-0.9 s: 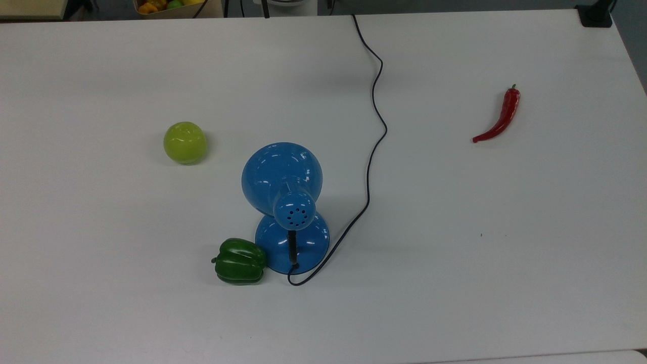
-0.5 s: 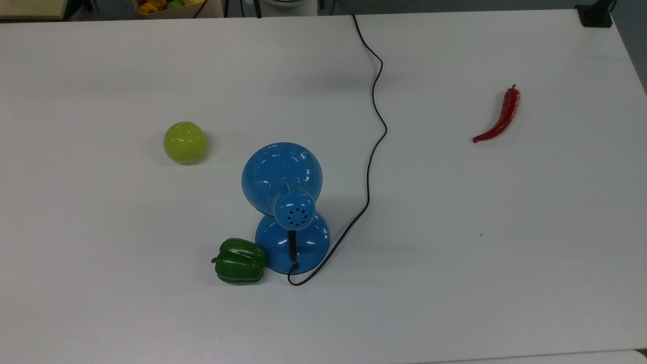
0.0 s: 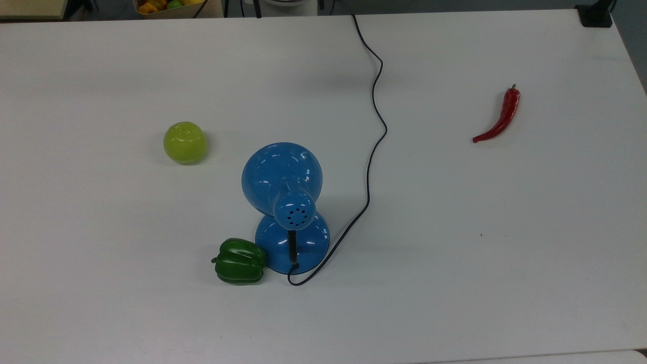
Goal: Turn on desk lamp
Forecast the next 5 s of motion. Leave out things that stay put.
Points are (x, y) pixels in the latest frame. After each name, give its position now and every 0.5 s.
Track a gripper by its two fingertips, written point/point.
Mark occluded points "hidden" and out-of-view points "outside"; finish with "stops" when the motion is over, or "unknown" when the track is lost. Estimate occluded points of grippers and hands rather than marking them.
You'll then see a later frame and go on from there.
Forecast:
black robot gripper: (259, 16)/(321, 8) (268, 24)/(316, 18) (284, 29)/(303, 27) (292, 37)/(297, 37) (292, 57)/(297, 57) (290, 95)/(295, 95) (289, 136)/(293, 136) (283, 168)/(287, 168) (281, 188)/(285, 188) (281, 200)/(285, 200) (283, 209)/(287, 209)

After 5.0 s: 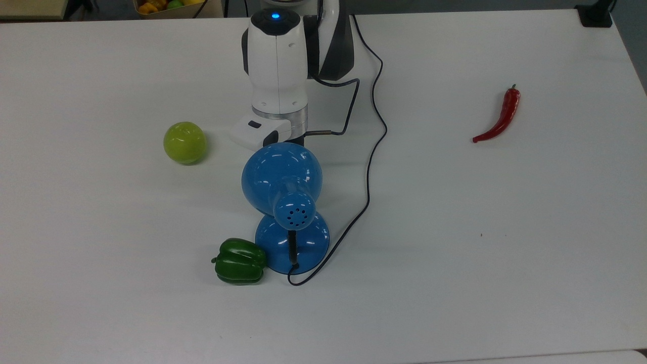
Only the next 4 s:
black robot gripper: (283, 209)/(287, 209) (284, 212)/(288, 212) (286, 212)/(290, 212) (287, 213)/(291, 213) (288, 215)/(292, 215) (281, 189)/(293, 188) (263, 109)/(297, 108) (263, 48)/(309, 44) (264, 9)/(316, 2)

